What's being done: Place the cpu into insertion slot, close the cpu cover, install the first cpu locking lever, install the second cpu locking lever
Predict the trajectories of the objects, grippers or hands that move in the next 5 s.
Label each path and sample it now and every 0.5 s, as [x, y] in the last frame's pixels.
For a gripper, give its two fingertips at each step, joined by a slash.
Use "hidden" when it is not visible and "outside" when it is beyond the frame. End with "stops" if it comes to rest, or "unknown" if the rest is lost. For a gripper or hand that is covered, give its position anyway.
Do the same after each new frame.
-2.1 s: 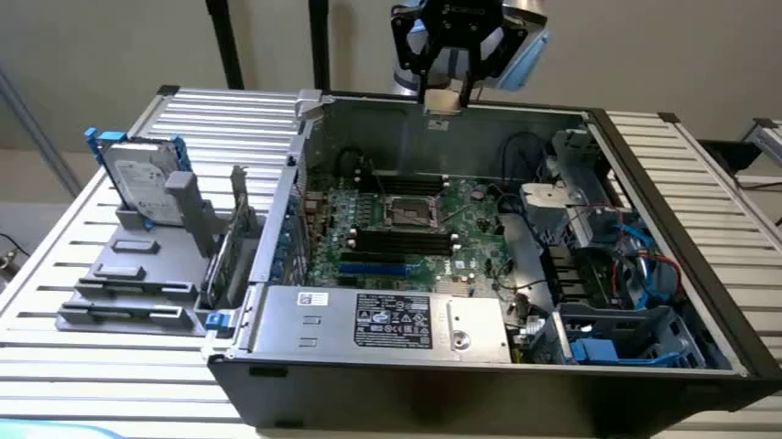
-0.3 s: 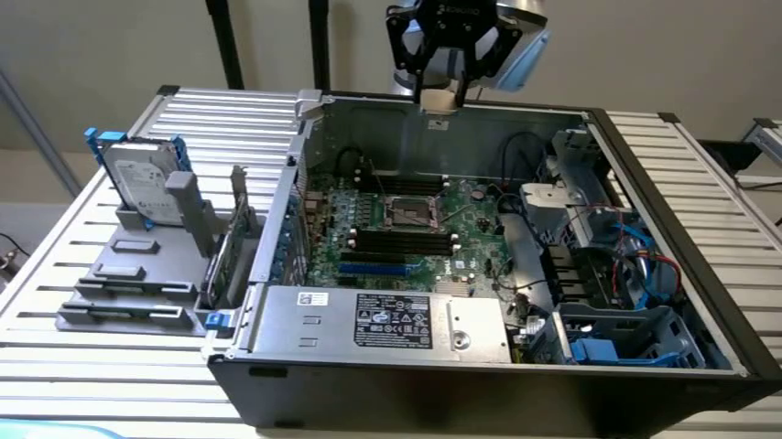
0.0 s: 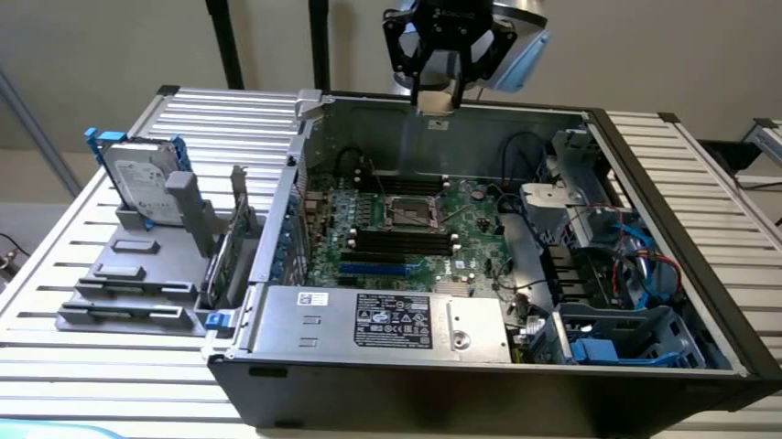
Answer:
silver CPU chip: [435, 102] [432, 105] [430, 107] [429, 110] [428, 111] [428, 112] [428, 114] stops
gripper: [453, 104]/[417, 100] [449, 106]/[415, 103] [447, 108]/[413, 105] [445, 111]/[412, 108] [444, 114]/[411, 110] [445, 116]/[412, 111] [445, 118]/[413, 111] [446, 120]/[414, 112] stops

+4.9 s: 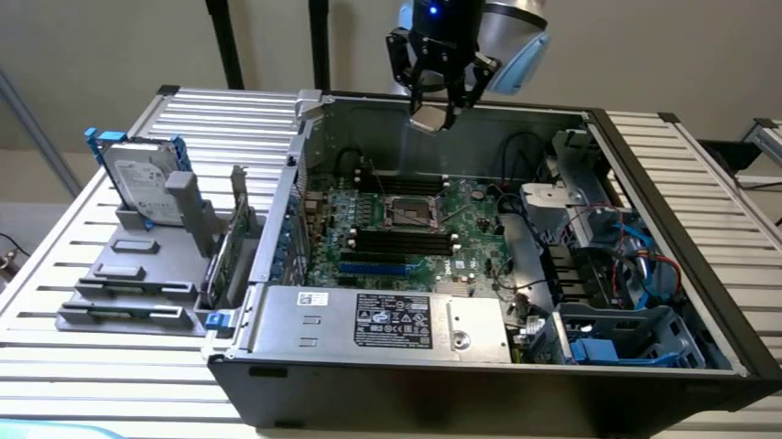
silver CPU chip: [429, 118] [429, 120] [429, 122] [429, 123] [429, 124] [429, 126] [429, 127] [429, 128] [429, 130] stops
gripper: [447, 125]/[418, 114] [447, 127]/[419, 114] [447, 129]/[421, 115] [446, 131]/[423, 116] [446, 133]/[424, 117] [445, 135]/[426, 118] [445, 137]/[428, 119] [444, 139]/[429, 121] [443, 141]/[431, 123] [441, 143]/[433, 125] [439, 146]/[433, 128]

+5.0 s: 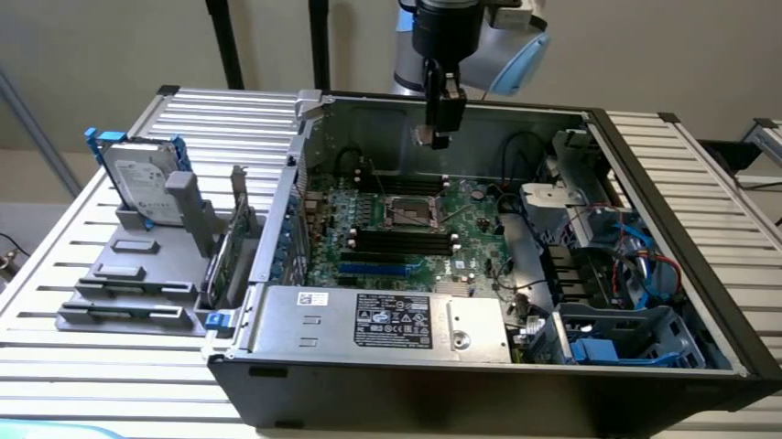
silver CPU chip: [428, 135] [425, 137] [424, 140] [424, 147] [423, 154] [423, 161] [422, 167] [421, 172] [419, 178] [417, 183] [415, 187]
gripper: [439, 146]/[433, 128] [435, 148]/[430, 130] [431, 150]/[427, 131] [432, 155]/[428, 137] [433, 165]/[429, 146] [432, 175]/[429, 155] [431, 180]/[428, 160] [430, 185]/[427, 165] [428, 190]/[425, 170] [426, 195]/[423, 175] [423, 200]/[420, 180]

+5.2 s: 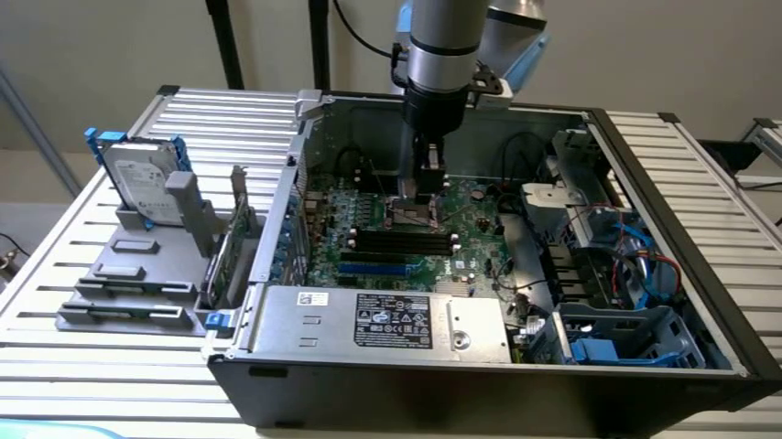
silver CPU chip: [414, 189] [413, 193] [413, 196] [413, 199] [413, 200] [413, 202] stops
gripper: [422, 202]/[419, 182] [420, 206]/[418, 186] [419, 210]/[417, 189] [418, 212]/[416, 191] [418, 214]/[416, 193] [417, 216]/[415, 196] [417, 218]/[415, 198] stops

